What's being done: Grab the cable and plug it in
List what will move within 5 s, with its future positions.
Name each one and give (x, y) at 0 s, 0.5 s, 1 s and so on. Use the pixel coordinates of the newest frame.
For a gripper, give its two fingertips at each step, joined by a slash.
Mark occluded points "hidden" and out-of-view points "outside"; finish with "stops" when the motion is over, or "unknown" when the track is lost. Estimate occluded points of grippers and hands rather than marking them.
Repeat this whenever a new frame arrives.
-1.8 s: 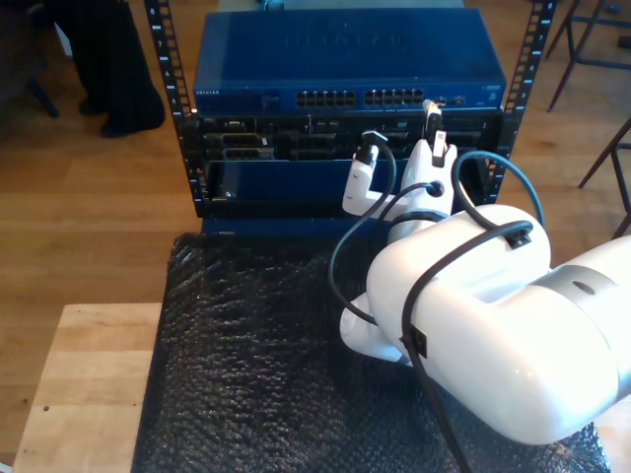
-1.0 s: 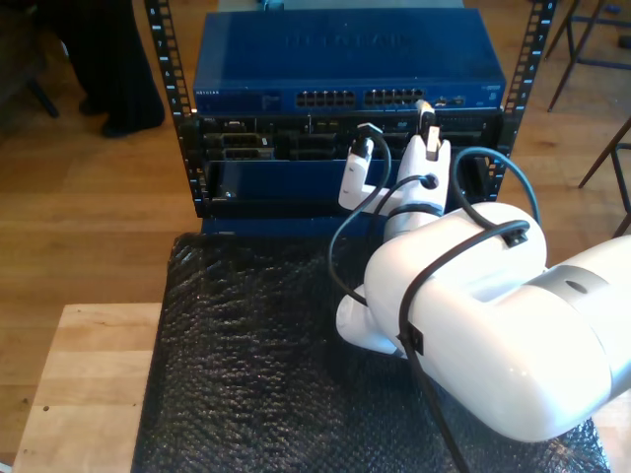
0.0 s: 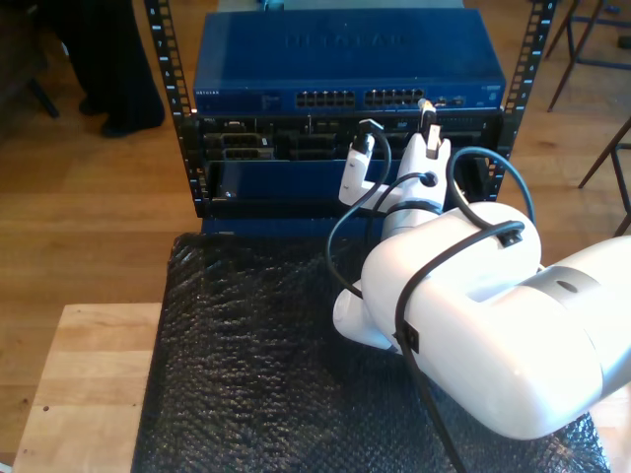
robot's right gripper: (429, 122)/(431, 117) (427, 122)/(429, 117) (428, 118)/(430, 113) (428, 115)/(430, 110) (426, 115)/(428, 110) (426, 114)/(428, 110) (425, 113)/(427, 108) (427, 113)/(429, 109) (429, 114)/(431, 109) (425, 112)/(427, 107) (424, 107)/(425, 102)

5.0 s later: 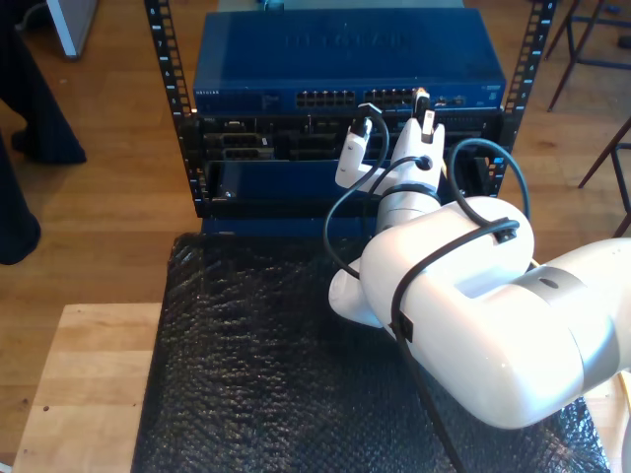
robot's right gripper: (424, 107)/(425, 102) (420, 108)/(421, 103) (420, 117)/(425, 105) (422, 118)/(427, 104) (432, 136)/(437, 116) (452, 162)/(460, 133) (485, 181)/(495, 147) (541, 194)/(553, 145) (615, 214)/(626, 157) outside outside

